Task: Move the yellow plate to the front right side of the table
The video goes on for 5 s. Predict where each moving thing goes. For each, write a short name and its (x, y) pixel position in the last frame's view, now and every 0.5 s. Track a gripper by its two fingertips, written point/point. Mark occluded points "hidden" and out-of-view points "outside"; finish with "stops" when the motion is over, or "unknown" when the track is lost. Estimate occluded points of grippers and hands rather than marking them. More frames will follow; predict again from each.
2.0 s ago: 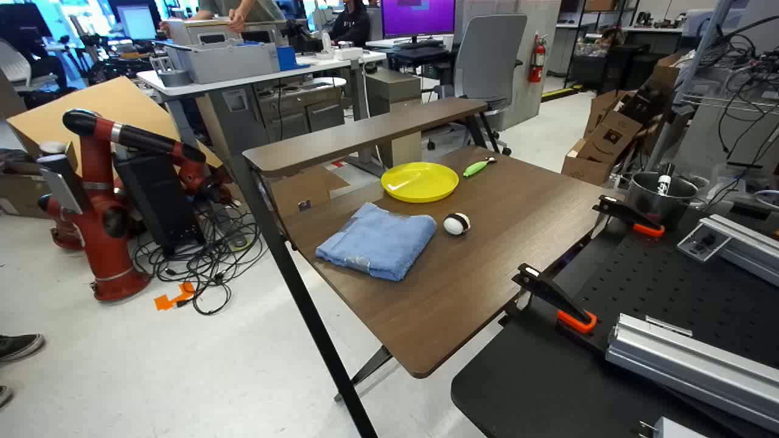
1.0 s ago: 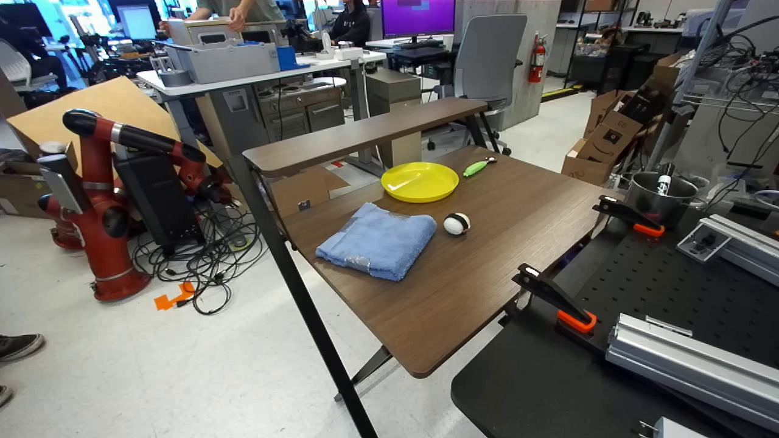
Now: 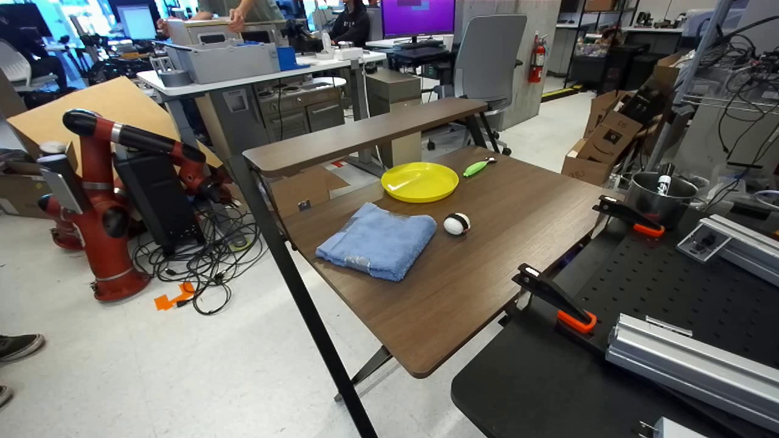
gripper: outside (540, 34)/(480, 16) (522, 83)/(470, 69) (494, 114)/(450, 101) (476, 143)/(437, 131) (479, 163)/(442, 151) (477, 179)/(442, 168) (474, 183)/(440, 171) (465, 186)/(444, 178) (454, 184)/(452, 183) (452, 182)/(451, 181)

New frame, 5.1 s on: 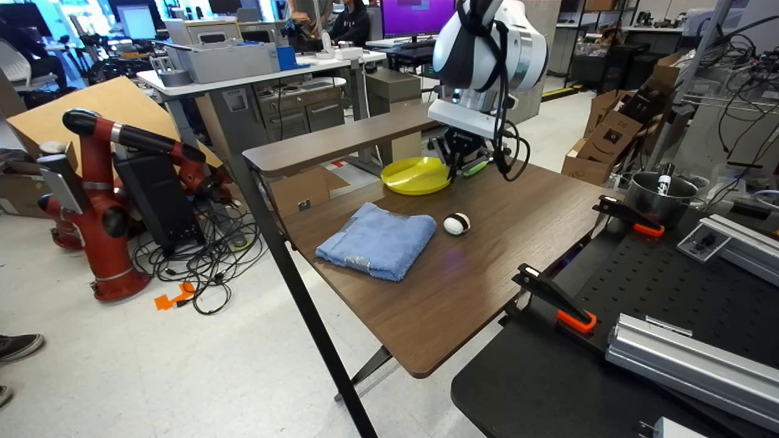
yellow plate: (419, 175) (424, 174) (456, 159) (488, 155) (508, 175) (518, 186) stops
gripper: (452, 182)/(451, 181) (462, 176)/(460, 176) (497, 160)/(496, 160) (535, 152)/(533, 152) (551, 180)/(550, 179) (560, 192)/(559, 192) (563, 197)/(556, 194) (575, 199)/(546, 189) (590, 195)/(550, 181) (599, 153)/(559, 135) (600, 155)/(559, 138)

